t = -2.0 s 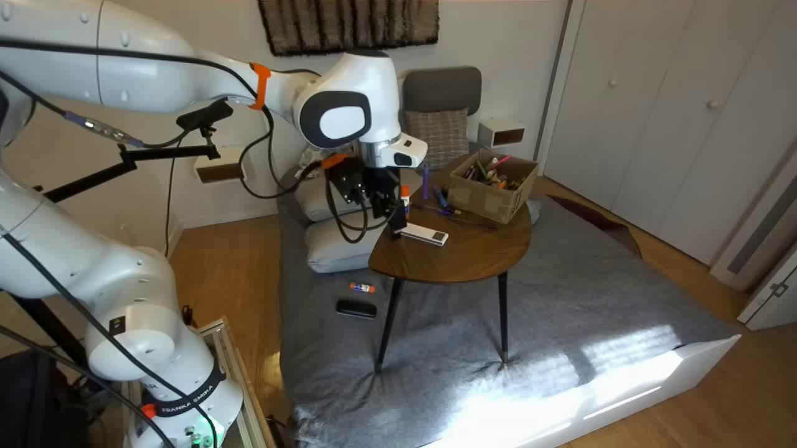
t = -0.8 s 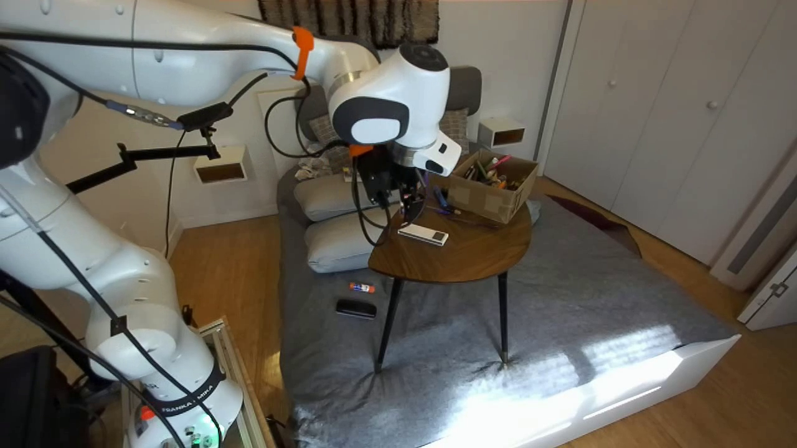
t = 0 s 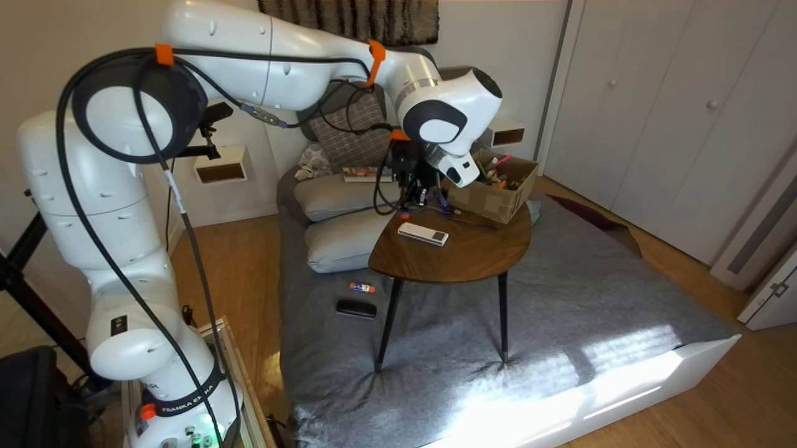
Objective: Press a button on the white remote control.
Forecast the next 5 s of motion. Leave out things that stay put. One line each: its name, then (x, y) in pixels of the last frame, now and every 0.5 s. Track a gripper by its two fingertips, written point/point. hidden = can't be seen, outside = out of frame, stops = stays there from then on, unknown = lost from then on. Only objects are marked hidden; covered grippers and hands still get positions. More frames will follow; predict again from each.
gripper: (404, 212)/(404, 208) (415, 218)/(415, 218) (415, 220)/(415, 220) (415, 222)/(415, 222) (417, 231)/(417, 230) (420, 231)/(420, 230) (423, 230)/(423, 230) stops

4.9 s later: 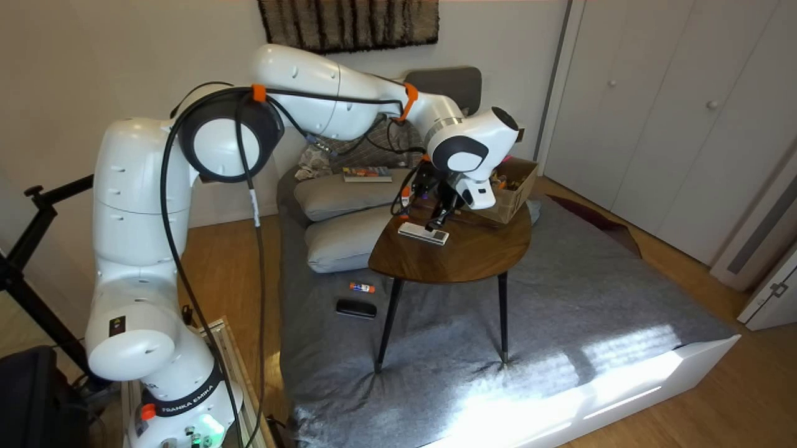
gripper: (429, 231)/(429, 231) (428, 230)/(428, 230) (428, 233)/(428, 233) (427, 234)/(427, 234) (433, 226)/(433, 226) (423, 214)/(426, 206) (411, 218)/(413, 205) (393, 214)/(392, 199) (353, 221)/(356, 207) (337, 216)/(343, 207) (337, 216)/(344, 208)

